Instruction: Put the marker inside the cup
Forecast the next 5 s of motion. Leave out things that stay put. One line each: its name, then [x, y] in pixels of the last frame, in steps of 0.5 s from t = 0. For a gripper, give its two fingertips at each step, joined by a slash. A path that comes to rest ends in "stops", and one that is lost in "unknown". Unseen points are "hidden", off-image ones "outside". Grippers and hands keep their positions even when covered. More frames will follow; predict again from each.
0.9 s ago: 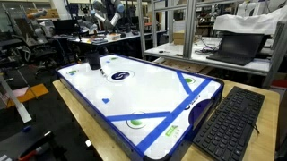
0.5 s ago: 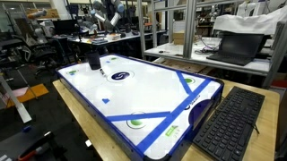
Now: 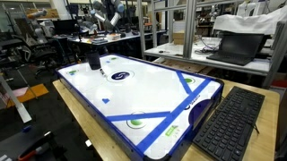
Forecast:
gripper: outside outside outside [132, 14]/[113, 22] [129, 16]/[114, 23] [120, 24]/[104, 29] [119, 24]/[103, 29] [115, 33]/[99, 38] [111, 49]/[96, 52] [111, 58]/[97, 60] [110, 64]/[96, 65]

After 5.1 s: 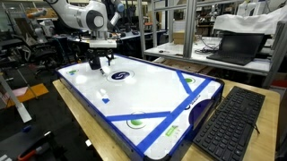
black and white marker: [103, 73] [103, 73] [103, 73] [104, 72] [106, 70] [107, 56] [102, 47] [95, 43] [92, 47] hidden hidden
gripper: [109, 65]/[95, 66] [108, 68]/[94, 69] [111, 70]/[98, 72] [110, 70]/[101, 72] [108, 71]/[106, 71] [110, 57]/[107, 57] [102, 40]/[99, 41] [93, 33]/[91, 33] [90, 38]/[88, 38] [90, 48]/[85, 49] [95, 44]/[83, 46]

